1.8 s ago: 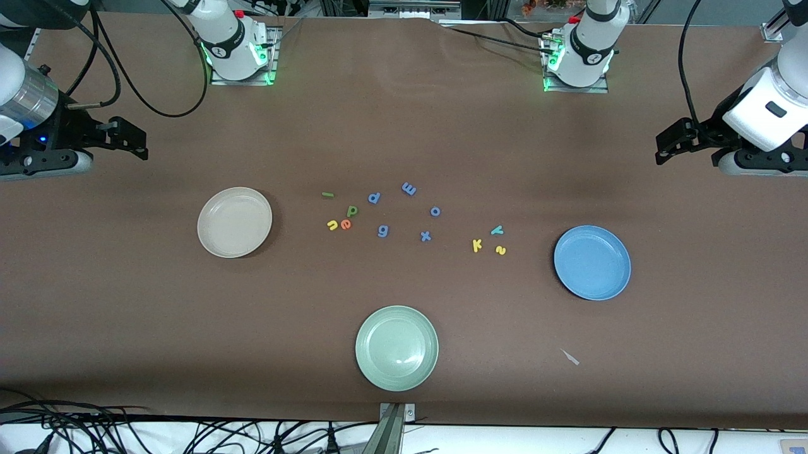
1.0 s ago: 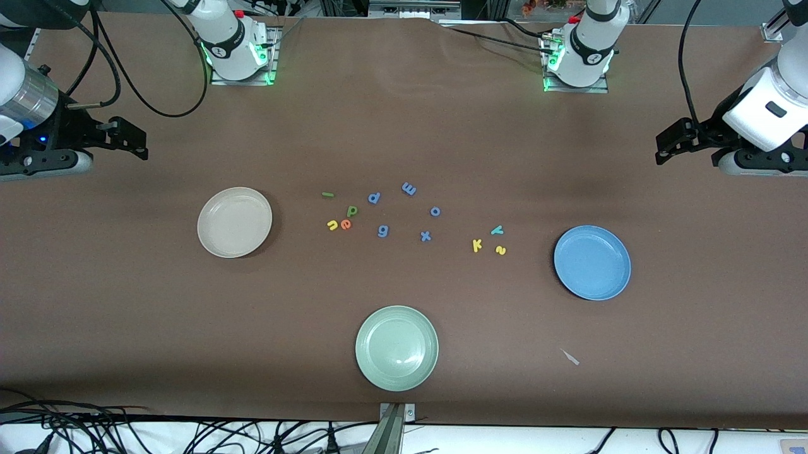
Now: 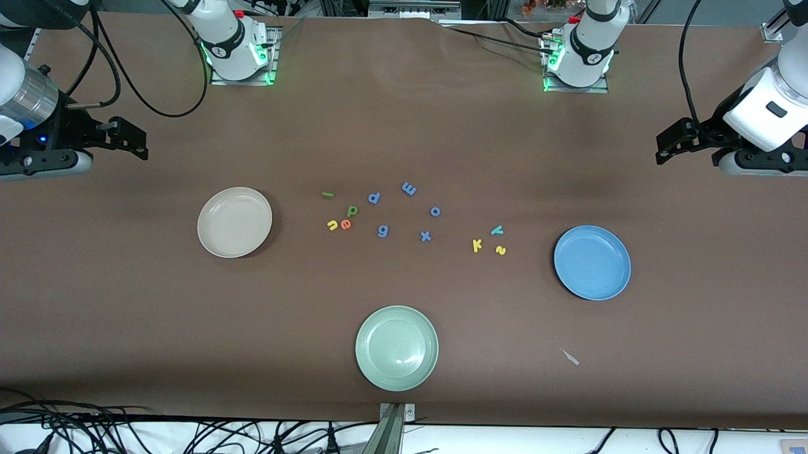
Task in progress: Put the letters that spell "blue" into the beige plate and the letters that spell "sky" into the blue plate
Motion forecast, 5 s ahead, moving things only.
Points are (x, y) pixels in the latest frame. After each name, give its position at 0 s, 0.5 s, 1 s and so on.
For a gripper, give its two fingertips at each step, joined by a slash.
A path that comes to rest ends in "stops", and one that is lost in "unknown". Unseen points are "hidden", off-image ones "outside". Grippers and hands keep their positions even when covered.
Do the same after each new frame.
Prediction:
robot's right gripper: (96, 161)/(145, 155) (96, 161)/(145, 155) (96, 161)/(145, 155) (95, 161)/(145, 156) (93, 161)/(142, 156) (92, 161)/(142, 156) (101, 161)/(150, 154) (120, 173)/(167, 165) (166, 194)/(209, 187) (228, 201)/(267, 196) (288, 205)/(321, 207)

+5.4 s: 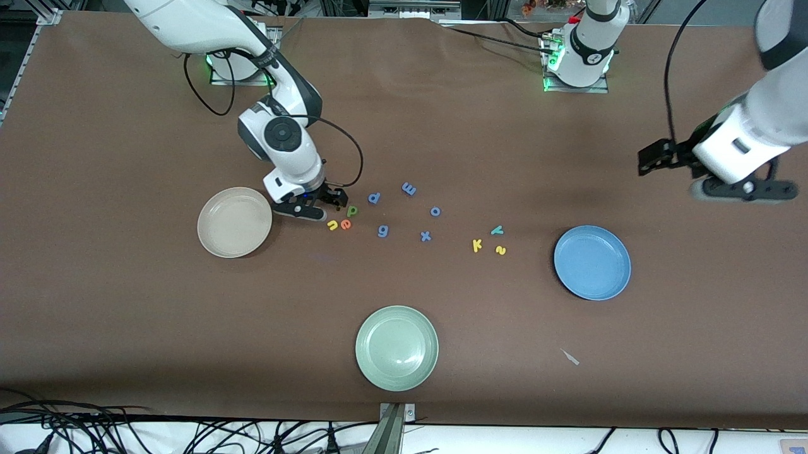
green letter l: hidden hidden hidden (327, 194) (327, 194) hidden hidden hidden hidden (255, 216) (255, 216)
yellow letter k: (477, 245) (477, 245) (477, 245) hidden hidden hidden hidden hidden hidden hidden (588, 265)
robot's left gripper: (640, 171)/(689, 173) (568, 209)/(611, 217) (512, 229)/(551, 235) (478, 242)/(513, 247) (466, 242)/(495, 246) (469, 243)/(488, 246) (476, 246)/(484, 247) (540, 259)/(549, 260) (585, 258)/(594, 260) (552, 261)/(583, 269) (507, 256)/(541, 250)
robot's right gripper: (307, 201)/(337, 207) (312, 198)/(341, 206) (310, 191)/(338, 199) (315, 190)/(338, 197) (321, 192)/(332, 196) (293, 196)/(305, 198) (248, 207)/(262, 206) (238, 211)/(259, 209) (283, 210)/(304, 212) (321, 220)/(339, 228) (317, 223)/(336, 232)

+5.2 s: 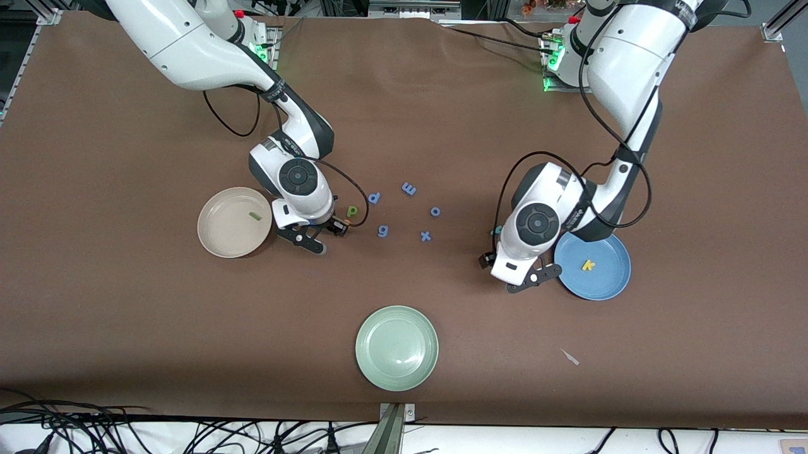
robot's left gripper: (491, 260)/(522, 247) (489, 264)/(512, 241) (491, 261)/(509, 239) (497, 254)/(502, 247) (508, 259)/(514, 253) (565, 260)/(573, 256) (555, 259)/(579, 249) (515, 254)/(539, 231) (500, 242)/(516, 216) (491, 234)/(503, 211) (491, 235)/(501, 214)
robot's right gripper: (318, 223)/(336, 232) (322, 222)/(339, 232) (326, 224)/(336, 230) (319, 225)/(328, 229) (251, 229)/(264, 230) (227, 227)/(252, 225) (303, 212)/(326, 218) (333, 217)/(355, 225) (337, 219)/(352, 225) (331, 223)/(340, 226) (254, 218)/(265, 218)

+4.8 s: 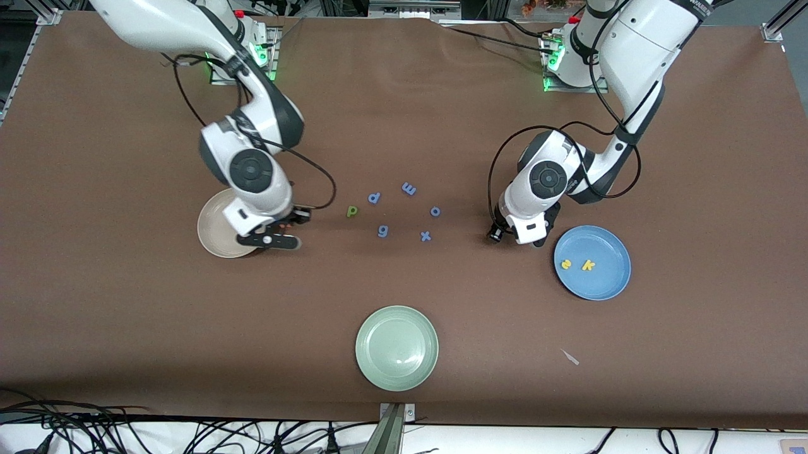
green letter b: (352, 211) (352, 211) (352, 211) (352, 211) (352, 211) (352, 211) hidden hidden hidden hidden (211, 221)
robot's left gripper: (490, 234)/(500, 213) (491, 234)/(499, 217) (491, 233)/(496, 224) (494, 232)/(496, 229) (524, 243)/(526, 239) (581, 254)/(584, 251) (576, 267)/(600, 248) (605, 255)/(648, 241) (637, 220)/(689, 223) (663, 176)/(715, 179) (659, 176)/(711, 178)
robot's right gripper: (281, 221)/(293, 222) (227, 215)/(239, 214) (243, 211)/(267, 211) (324, 198)/(345, 202) (341, 203)/(362, 206) (342, 205)/(361, 207) (342, 207)/(357, 208) (341, 212)/(350, 213) (274, 217)/(284, 216) (209, 204)/(226, 201) (201, 201)/(233, 196)

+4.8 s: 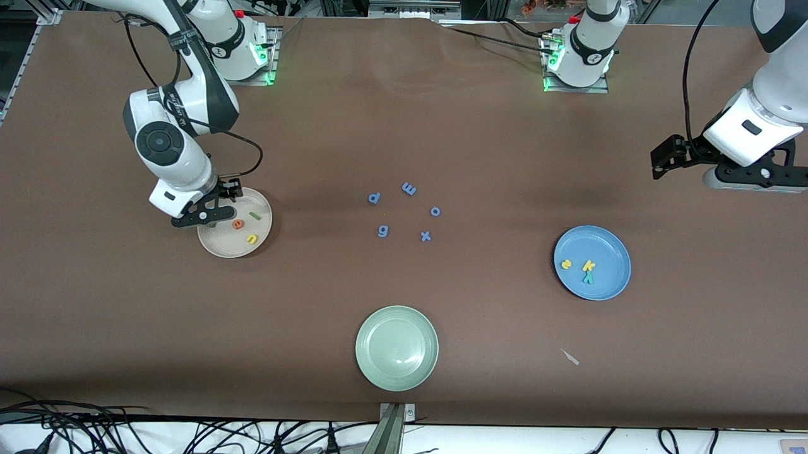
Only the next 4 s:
robot's right gripper: (204, 204)/(232, 199) (185, 191)/(226, 186) (133, 155)/(182, 149) (112, 144)/(160, 137) (113, 143)/(161, 136) (89, 146)/(137, 140) (108, 145)/(155, 140) (95, 143)/(144, 139) (82, 142)/(133, 139)

